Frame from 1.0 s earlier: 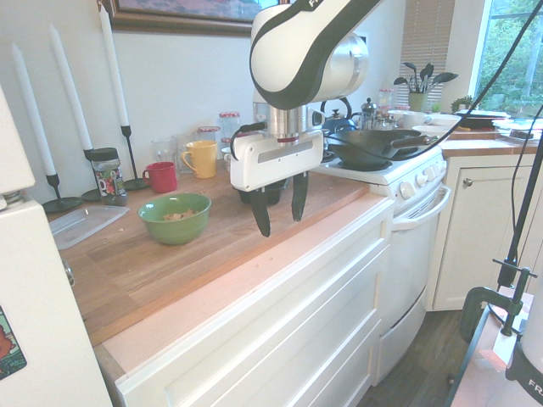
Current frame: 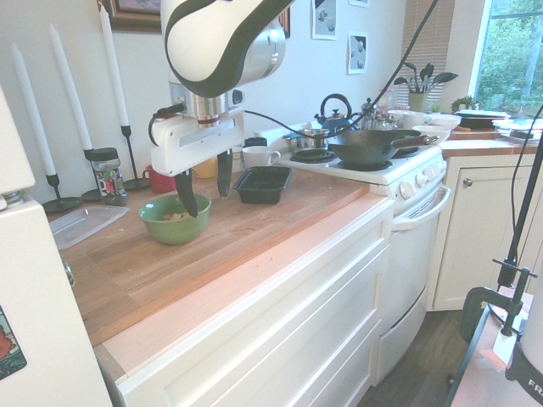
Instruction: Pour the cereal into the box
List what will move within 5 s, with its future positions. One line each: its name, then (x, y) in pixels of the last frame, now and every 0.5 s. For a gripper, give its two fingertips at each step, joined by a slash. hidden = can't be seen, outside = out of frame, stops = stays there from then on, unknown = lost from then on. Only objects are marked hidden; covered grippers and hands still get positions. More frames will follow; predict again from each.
green bowl: (175, 218) (175, 218) (175, 218) (176, 218) (181, 216) (190, 208) (199, 189) (208, 171) (232, 152) (250, 150) (251, 156)
tan cereal pieces: (179, 217) (179, 217) (179, 217) (179, 217) (183, 214) (191, 209) hidden hidden hidden hidden hidden
white robot gripper with black fingers: (194, 216)/(224, 198) (164, 226)/(194, 206) (143, 236)/(173, 215) (157, 246)/(184, 221) (164, 242)/(184, 221) (171, 231)/(182, 214) (175, 205)/(185, 193) (179, 180)/(188, 171) (205, 154)/(214, 149) (225, 148)/(235, 144) (231, 149)/(241, 146)

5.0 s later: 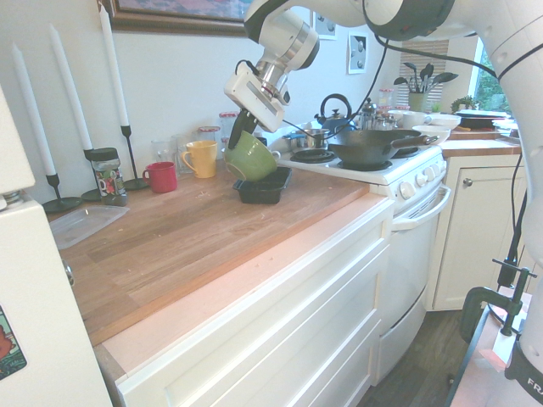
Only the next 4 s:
green bowl: (251, 156) (251, 154) (257, 148) (259, 145) (256, 139) (231, 142) (213, 167) (209, 186) (192, 207)
white robot gripper with black fingers: (231, 149)/(241, 147) (234, 143)/(243, 143) (246, 130)/(254, 133) (248, 125)/(257, 128) (244, 121)/(253, 123) (211, 133)/(221, 131) (188, 173)/(197, 166) (187, 202)/(194, 188) (172, 227)/(179, 213)

